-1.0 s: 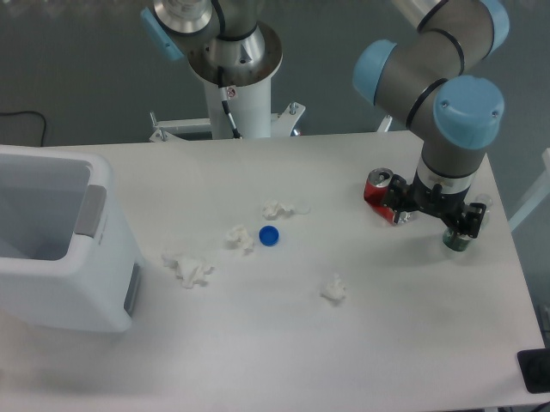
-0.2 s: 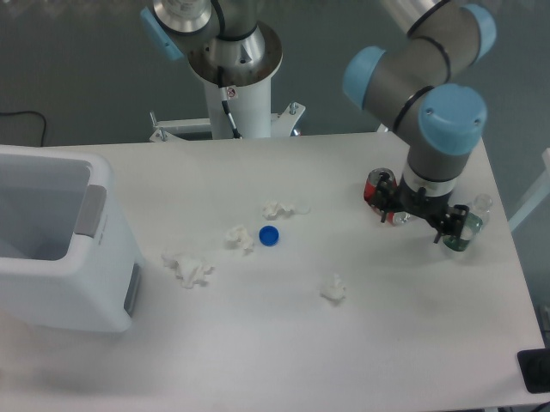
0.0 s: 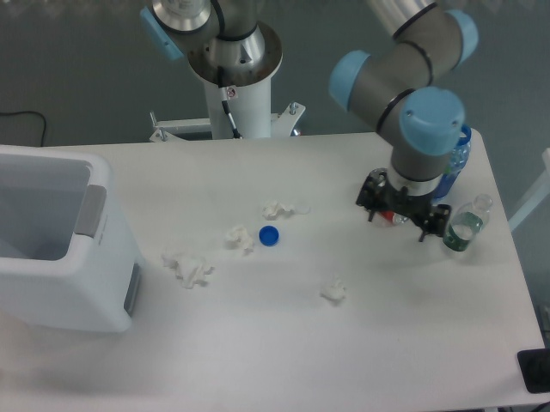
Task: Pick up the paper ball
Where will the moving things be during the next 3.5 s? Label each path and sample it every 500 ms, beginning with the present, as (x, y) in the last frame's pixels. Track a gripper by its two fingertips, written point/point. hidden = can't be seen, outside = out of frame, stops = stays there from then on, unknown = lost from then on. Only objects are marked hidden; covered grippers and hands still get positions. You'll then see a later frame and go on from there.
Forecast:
crumpled white paper ball: (333, 289) (333, 289) (333, 289) (333, 289) (332, 290) (338, 293) (348, 290) (345, 280)
gripper: (421, 235)/(374, 217) (383, 256)/(340, 236) (366, 287)/(325, 265) (355, 289)/(321, 270) (341, 286)/(331, 281) (341, 284)/(340, 283) (354, 280)/(354, 280) (349, 267)/(349, 267)

